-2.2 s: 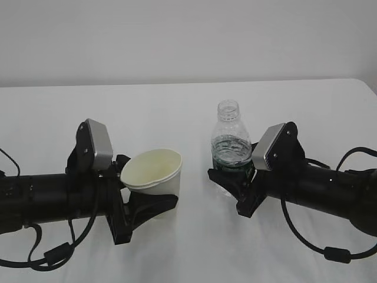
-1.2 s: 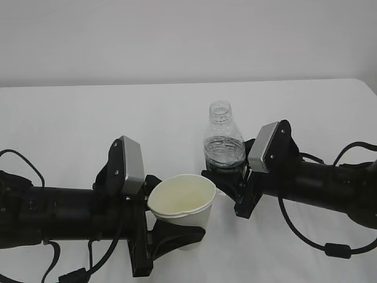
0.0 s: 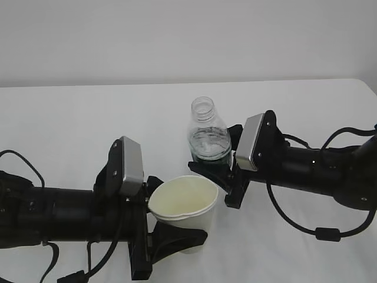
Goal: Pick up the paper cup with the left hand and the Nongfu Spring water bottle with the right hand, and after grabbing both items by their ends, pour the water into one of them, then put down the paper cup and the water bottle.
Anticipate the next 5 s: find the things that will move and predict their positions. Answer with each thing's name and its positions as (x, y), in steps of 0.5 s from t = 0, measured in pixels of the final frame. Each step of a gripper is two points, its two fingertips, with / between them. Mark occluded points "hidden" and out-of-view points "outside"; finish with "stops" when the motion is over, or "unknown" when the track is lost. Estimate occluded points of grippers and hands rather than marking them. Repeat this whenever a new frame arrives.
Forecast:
white paper cup: (185, 212) (186, 212) (185, 214) (183, 215) (183, 210) (182, 206) (182, 204) (182, 200) (182, 195) stops
clear plastic water bottle with green label: (210, 143) (208, 144) (208, 142) (208, 136) (208, 132) (208, 133) (208, 130) (209, 121) (209, 114) stops
robot's left gripper: (196, 209)/(204, 238) (197, 210)/(204, 240) (197, 211)/(204, 240) (193, 212)/(200, 242) (193, 207)/(200, 236) (192, 204)/(200, 232) (192, 201)/(200, 229) (191, 198)/(200, 225) (192, 190)/(202, 217) stops
robot's right gripper: (191, 162)/(200, 139) (189, 162)/(198, 138) (191, 158)/(200, 133) (192, 153)/(200, 128) (194, 145)/(202, 118) (195, 144)/(202, 117) (197, 140)/(204, 113) (197, 134)/(203, 107) (199, 120)/(206, 93) (199, 119)/(205, 91) (200, 114)/(206, 86)

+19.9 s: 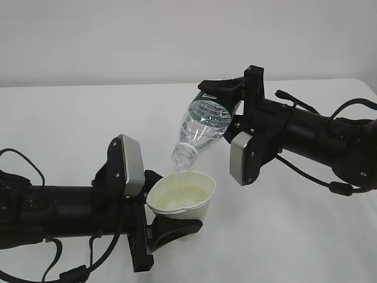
clear plastic water bottle with green label: (210, 119) (210, 119) (210, 119) (210, 119) (210, 119) (209, 118) (209, 115) (208, 111) (210, 106) (214, 99) (217, 92)
robot's right gripper: (203, 109)/(203, 85) (203, 109)/(203, 85) (203, 108)/(203, 84) (203, 108)/(203, 84) (203, 108)/(203, 84) (203, 108)/(203, 84) (202, 109)/(204, 83) (201, 110)/(205, 83) (202, 107)/(209, 80) (201, 106)/(211, 79) (202, 103)/(215, 77)

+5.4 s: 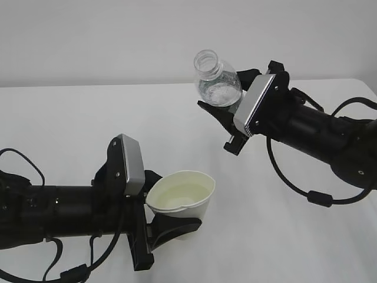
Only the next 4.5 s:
white paper cup: (182, 203) (182, 203) (182, 203) (182, 203) (182, 203) (182, 203) (181, 202) (180, 197) (176, 185) (171, 173)
clear plastic water bottle with green label: (220, 87) (227, 78) (244, 62) (267, 54) (287, 47) (294, 56) (295, 64) (295, 67) stops
robot's left gripper: (191, 199)/(199, 225) (191, 199)/(199, 225) (191, 199)/(199, 225) (191, 199)/(199, 225) (191, 199)/(199, 225) (191, 199)/(199, 225) (191, 198)/(198, 223) (189, 194)/(198, 218) (185, 184)/(195, 206) (176, 170)/(189, 187)
robot's right gripper: (203, 101)/(217, 76) (207, 94)/(224, 73) (223, 79)/(244, 63) (248, 66)/(271, 56) (264, 63)/(289, 55) (271, 75)/(296, 69) (272, 84)/(297, 80) (272, 86)/(296, 82) stops

